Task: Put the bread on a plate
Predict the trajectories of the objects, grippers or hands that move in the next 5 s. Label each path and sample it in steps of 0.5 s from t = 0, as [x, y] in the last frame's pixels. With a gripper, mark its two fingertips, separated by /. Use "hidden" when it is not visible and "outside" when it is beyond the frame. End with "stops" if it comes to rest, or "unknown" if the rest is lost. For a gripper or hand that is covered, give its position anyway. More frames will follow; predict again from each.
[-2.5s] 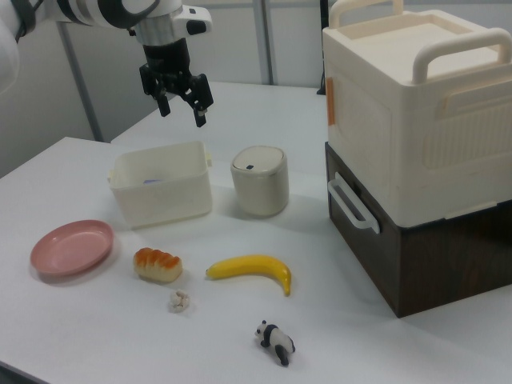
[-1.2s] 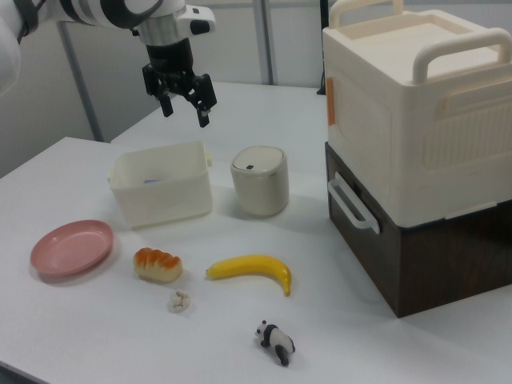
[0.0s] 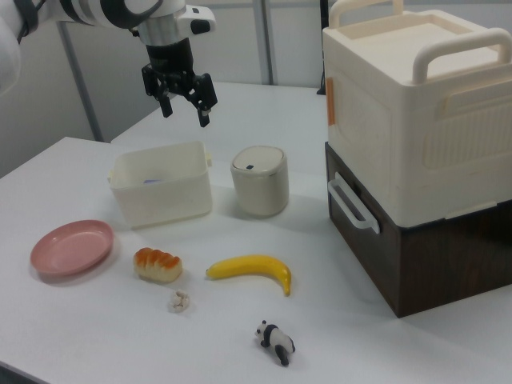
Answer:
gripper: [205, 125]/[171, 117] [191, 136]/[157, 129] [175, 162]/[139, 162] [173, 171]/[136, 175] [168, 193]/[137, 194] [156, 219]/[127, 219] [163, 233]/[136, 232] [163, 245]/[135, 245] [163, 253]/[136, 258] [159, 247]/[128, 260] [170, 252]/[135, 269]

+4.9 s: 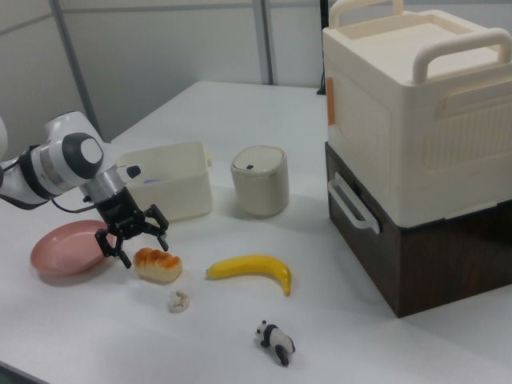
bread roll: [158, 265] [158, 265] [145, 247] [128, 225] [112, 202] [90, 199] [73, 216] [63, 230] [63, 240] [63, 250] [63, 250]
gripper: [166, 251]/[132, 267] [172, 258]/[138, 276] [170, 261]/[155, 269] [168, 251]/[163, 254] [116, 205]/[109, 208] [89, 201]/[84, 202] [59, 225]/[53, 226] [69, 234]/[60, 235] [78, 225]/[49, 229] [116, 181]/[90, 180] [148, 154]/[119, 151]

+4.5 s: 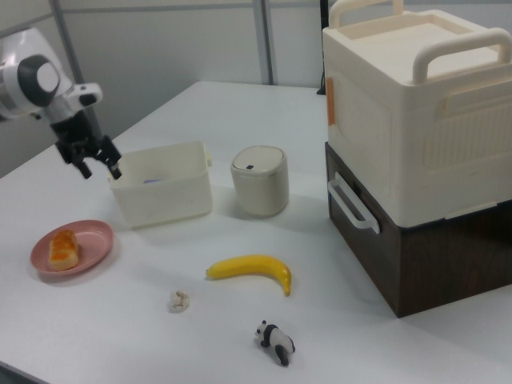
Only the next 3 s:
gripper: [118, 179]/[91, 179] [150, 154]/[121, 150] [193, 143]/[163, 136] [203, 135]/[173, 126] [195, 139]/[165, 129] [195, 149]/[168, 140] [196, 148]/[169, 139]

